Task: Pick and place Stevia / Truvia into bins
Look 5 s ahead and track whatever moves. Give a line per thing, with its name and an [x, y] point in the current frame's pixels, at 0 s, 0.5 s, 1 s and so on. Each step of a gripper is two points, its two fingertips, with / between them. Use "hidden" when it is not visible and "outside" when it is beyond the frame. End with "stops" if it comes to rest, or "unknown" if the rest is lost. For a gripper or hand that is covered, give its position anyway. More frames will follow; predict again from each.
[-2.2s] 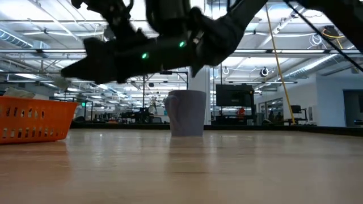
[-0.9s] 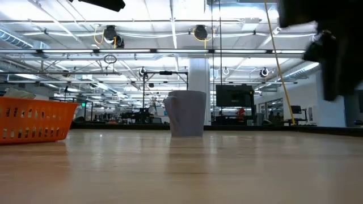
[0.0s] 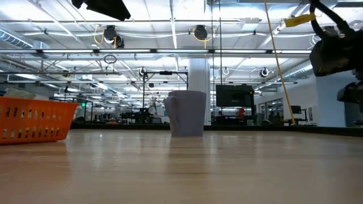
pale green sweetener packet: hidden [184, 10] [125, 43] [66, 77] hidden hidden hidden hidden hidden hidden hidden
robot's left gripper: [127, 19]/[131, 17] [130, 13]/[135, 11] [131, 10]/[136, 8] [129, 6]/[133, 4] [130, 5]/[135, 3] outside outside outside [82, 12]/[77, 4] [85, 34]/[79, 27] [85, 44]/[80, 38]
robot's right gripper: outside [184, 20]/[184, 21] [84, 54]/[84, 54] [66, 78]/[67, 79] [62, 73]/[70, 75] [147, 27]/[146, 33] outside outside/[288, 5] [315, 7]/[304, 16] [310, 16]/[301, 25] [306, 25]/[297, 34]

